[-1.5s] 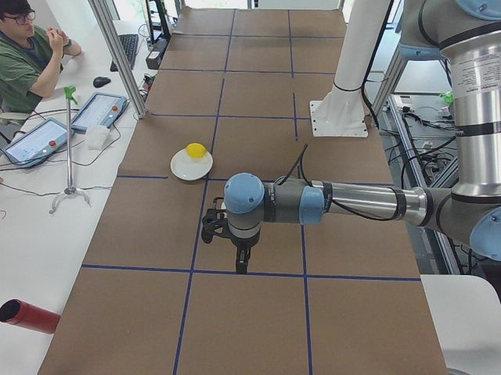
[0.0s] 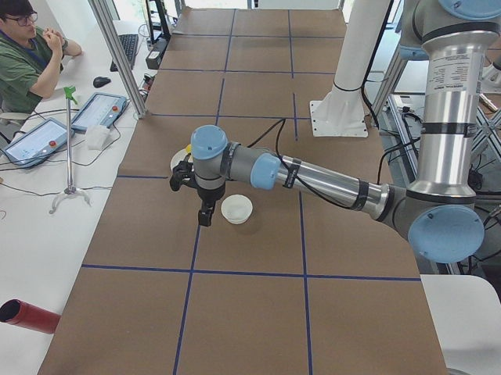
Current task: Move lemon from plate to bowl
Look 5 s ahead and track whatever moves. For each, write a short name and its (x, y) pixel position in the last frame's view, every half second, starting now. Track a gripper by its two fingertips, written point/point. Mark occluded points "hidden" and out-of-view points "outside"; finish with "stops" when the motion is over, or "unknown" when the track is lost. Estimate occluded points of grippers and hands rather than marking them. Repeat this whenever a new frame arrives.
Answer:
yellow lemon: (196, 151) (196, 151) (196, 151) (196, 151) (196, 151) (196, 150) (194, 148) (196, 155) (204, 172) (213, 189) (225, 198)
robot gripper: (204, 226)/(208, 215) (199, 188)/(202, 178) (194, 153)/(196, 145) (194, 155)/(196, 147) (194, 157)/(196, 148) (194, 157)/(196, 148) (194, 155)/(195, 146) (197, 163)/(199, 153) (205, 181)/(207, 170) (213, 199)/(215, 187) (227, 207)/(229, 195)

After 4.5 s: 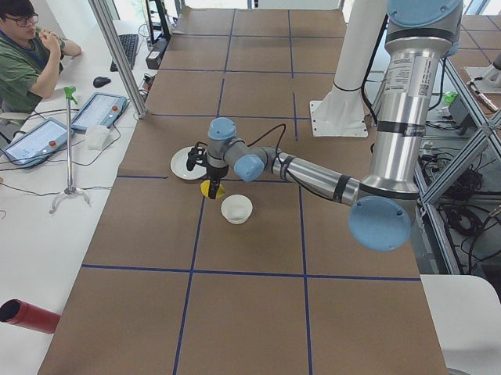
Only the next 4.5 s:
yellow lemon: (212, 189) (225, 197) (234, 204) (236, 209) (236, 209) (236, 209) hidden hidden hidden (236, 209)
robot gripper: (212, 198)/(214, 187) (227, 207)/(228, 195) (236, 213)/(238, 201) (237, 216)/(239, 204) (224, 231)/(228, 218) (214, 247)/(219, 234) (224, 268)/(228, 254) (234, 290)/(237, 275) (236, 294)/(239, 279) (237, 295)/(240, 280)

